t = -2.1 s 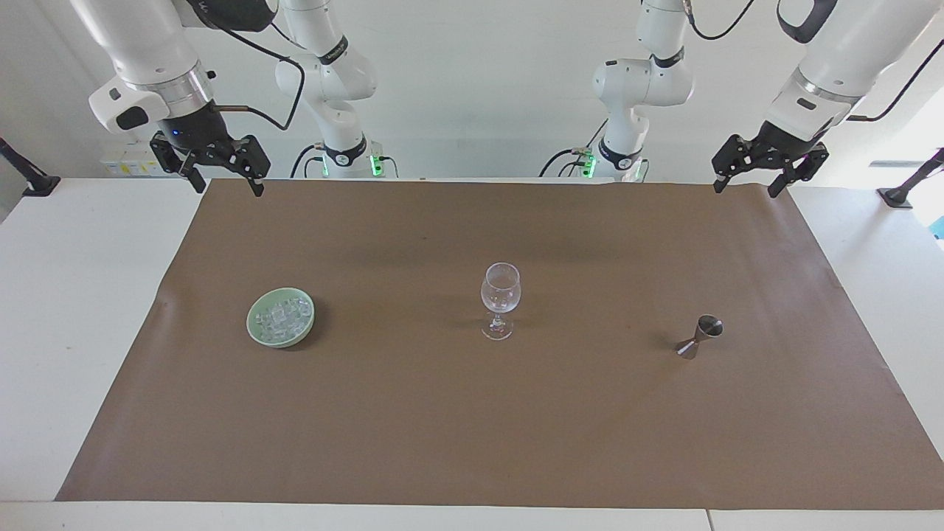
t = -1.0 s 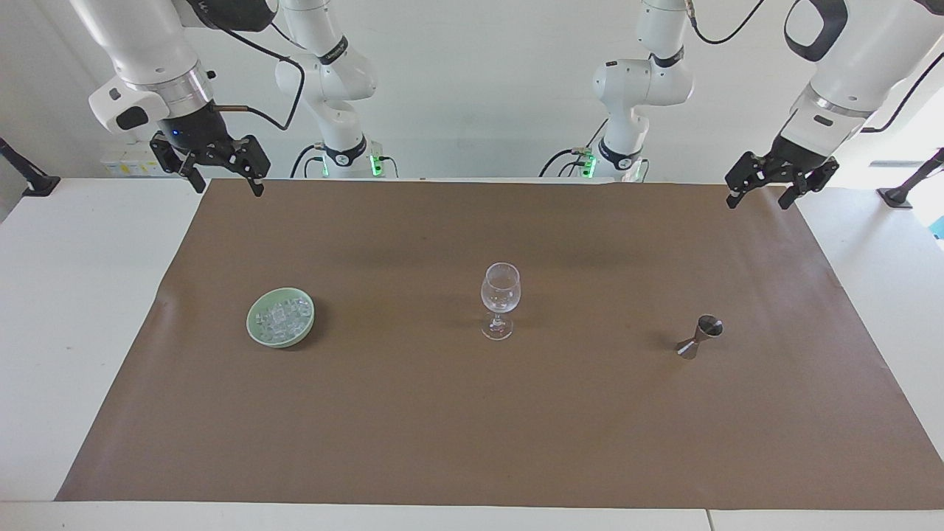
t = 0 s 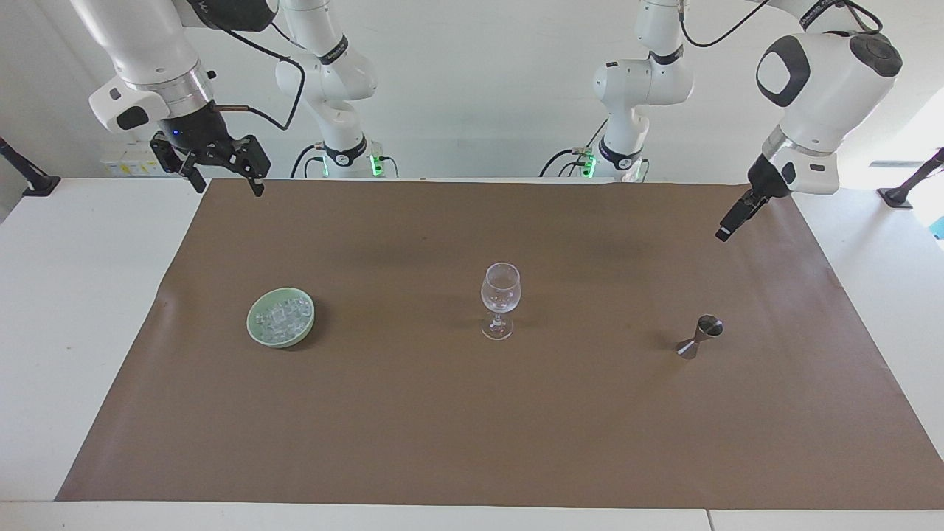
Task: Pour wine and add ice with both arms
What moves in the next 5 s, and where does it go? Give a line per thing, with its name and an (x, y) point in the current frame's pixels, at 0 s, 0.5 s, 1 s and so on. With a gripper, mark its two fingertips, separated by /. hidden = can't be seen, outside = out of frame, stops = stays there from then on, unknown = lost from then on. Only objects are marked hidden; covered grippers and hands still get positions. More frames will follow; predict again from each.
robot's left gripper: (723, 237)/(747, 217) (742, 238)/(738, 211) (750, 237)/(739, 209) (744, 235)/(727, 208) (744, 252)/(720, 222) (759, 278)/(726, 248) (763, 301)/(725, 273) (751, 319)/(712, 293) (739, 332)/(698, 308) (724, 339)/(683, 316) (713, 343)/(672, 321)

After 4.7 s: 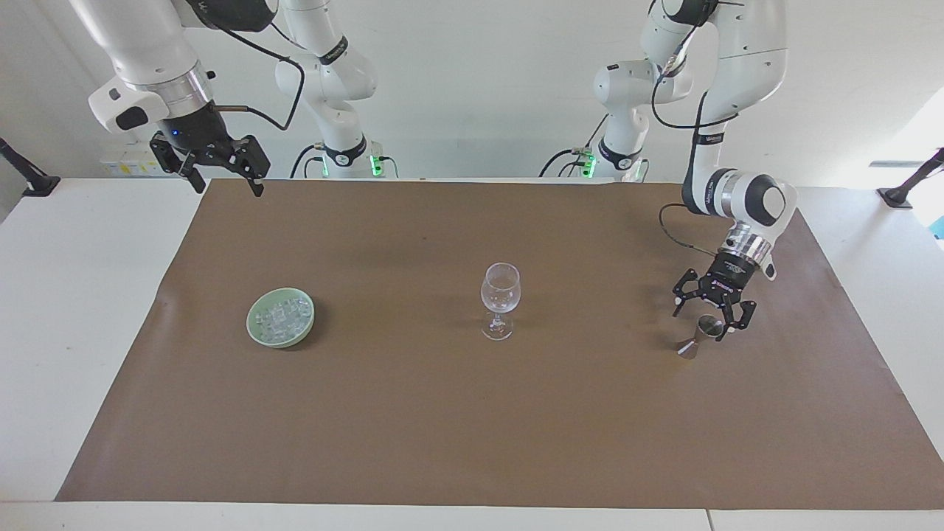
metal jigger: (699, 336) (699, 336) (699, 336) (697, 335) (693, 333) (692, 333) (694, 336) (694, 337) (668, 335) (638, 328) (615, 319)
robot's left gripper: (719, 341)/(678, 319) (713, 343)/(672, 321) (709, 345)/(677, 328) (702, 344)/(682, 334) (697, 343)/(688, 338) (697, 343)/(688, 338) (700, 344)/(690, 339) (701, 346)/(691, 341) (680, 346)/(670, 342) (642, 333)/(632, 328) (608, 313)/(599, 309)

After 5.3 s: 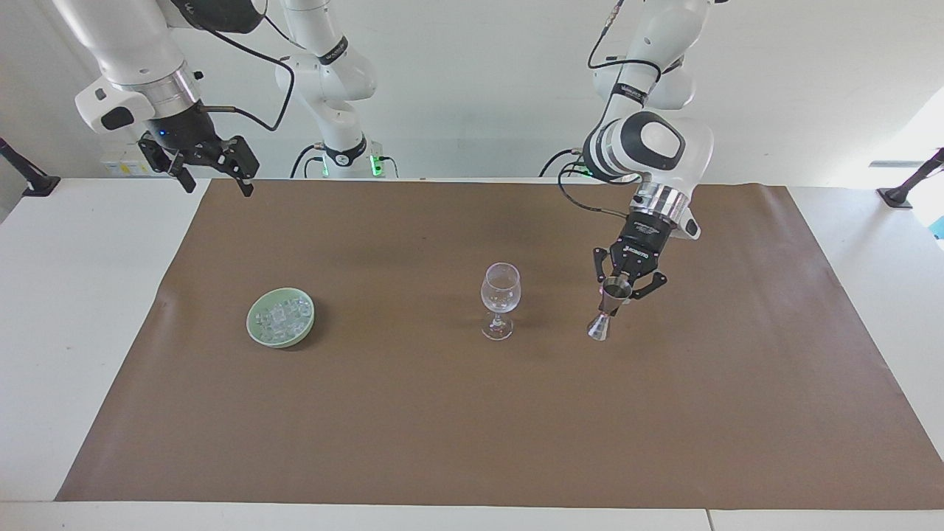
metal jigger: (606, 313) (556, 287) (545, 287) (542, 287) (539, 286) (535, 284) stops
robot's left gripper: (584, 304)/(575, 300) (563, 294)/(554, 290) (553, 296)/(544, 293) (552, 296)/(543, 293) (545, 293)/(537, 290) stops
robot's right gripper: (194, 189)/(248, 192) (194, 197)/(248, 201) (193, 199)/(248, 203) (190, 204)/(245, 208) (191, 208)/(245, 212) (194, 211)/(248, 215) stops

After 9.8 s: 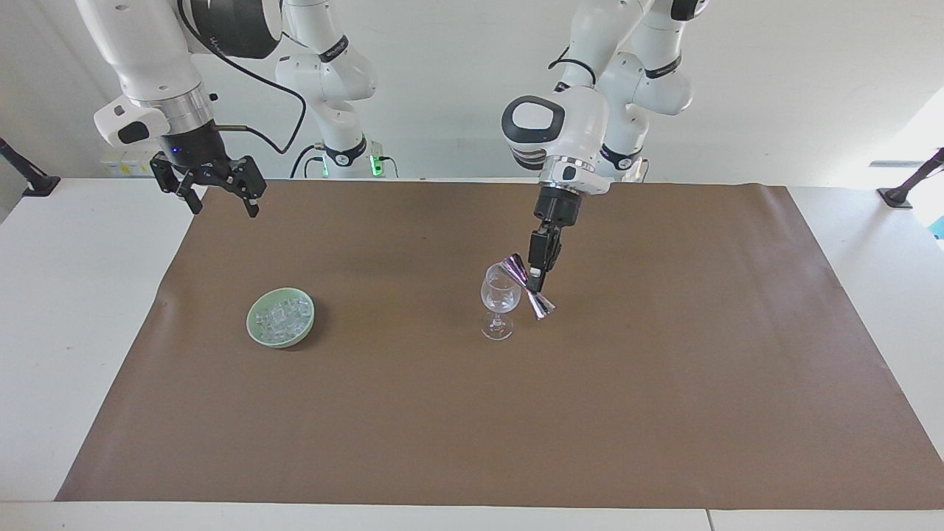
metal jigger: (527, 286) (528, 287) (528, 288) (528, 288) (528, 289) (528, 289) (528, 289) (529, 289) (531, 289) (577, 301) (602, 302)
robot's left gripper: (534, 292)/(536, 293) (534, 293)/(537, 293) (536, 294)/(538, 294) (535, 294)/(537, 294) (535, 294)/(537, 295) (535, 294)/(537, 295) (535, 294)/(537, 295) (536, 295)/(537, 295) (548, 299)/(548, 298) (587, 307)/(584, 306) (613, 310)/(609, 309)

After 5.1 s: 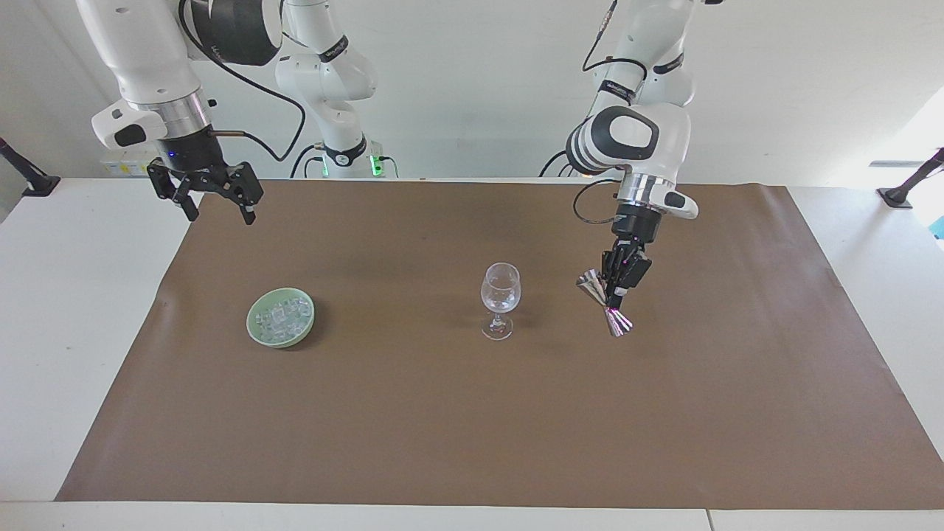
metal jigger: (605, 302) (619, 296) (617, 288) (617, 283) (617, 278) (638, 263) (645, 257) (682, 281) (699, 309) (697, 321) (691, 322)
clear ice cube: (274, 311) (274, 311) (274, 311) (274, 311) (274, 311) (274, 311) (274, 311) (273, 311) (278, 287) (289, 255) (339, 251)
robot's left gripper: (615, 310)/(610, 308) (628, 304)/(623, 302) (627, 295)/(622, 294) (624, 288)/(619, 286) (639, 278)/(636, 275) (653, 267)/(648, 263) (660, 268)/(654, 263) (689, 283)/(682, 277) (708, 320)/(701, 314) (703, 329)/(696, 322) (695, 328)/(689, 322)
robot's right gripper: (195, 218)/(249, 221) (198, 224)/(251, 227) (220, 240)/(269, 243) (230, 266)/(276, 268) (238, 295)/(282, 296) (250, 314)/(291, 315) (260, 316)/(290, 315) (269, 317)/(281, 317) (266, 299)/(278, 298) (281, 258)/(294, 257) (346, 254)/(359, 251)

